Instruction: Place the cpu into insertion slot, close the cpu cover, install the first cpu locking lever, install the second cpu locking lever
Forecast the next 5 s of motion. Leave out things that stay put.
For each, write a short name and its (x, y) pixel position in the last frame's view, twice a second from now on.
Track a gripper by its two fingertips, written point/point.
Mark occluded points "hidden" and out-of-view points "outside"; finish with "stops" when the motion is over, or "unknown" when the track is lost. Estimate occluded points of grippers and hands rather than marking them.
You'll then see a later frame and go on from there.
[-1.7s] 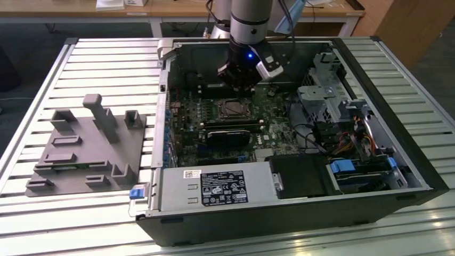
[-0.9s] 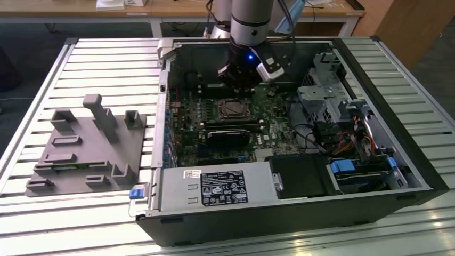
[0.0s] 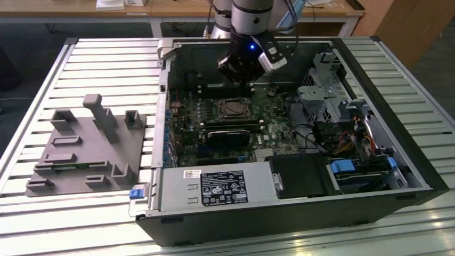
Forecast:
gripper: (241, 94)/(240, 94) (241, 91)/(241, 91) (241, 92)/(241, 92) (242, 95)/(242, 95) (242, 97)/(242, 97) (243, 100)/(243, 100) (243, 101)/(243, 101) (243, 101)/(242, 101) (242, 104)/(242, 104) (242, 107)/(242, 107) (242, 110)/(242, 110)

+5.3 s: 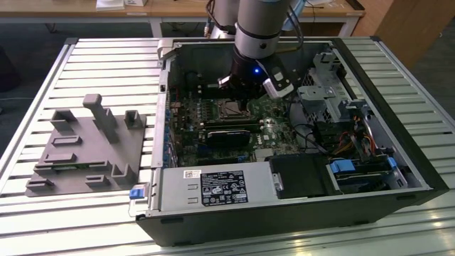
gripper: (242, 111)/(241, 111) (238, 112)/(238, 112) (237, 116)/(237, 116) (230, 117)/(230, 117) (229, 118)/(229, 118) (228, 119)/(228, 119) (227, 118)/(227, 118) (225, 120)/(224, 120) stops

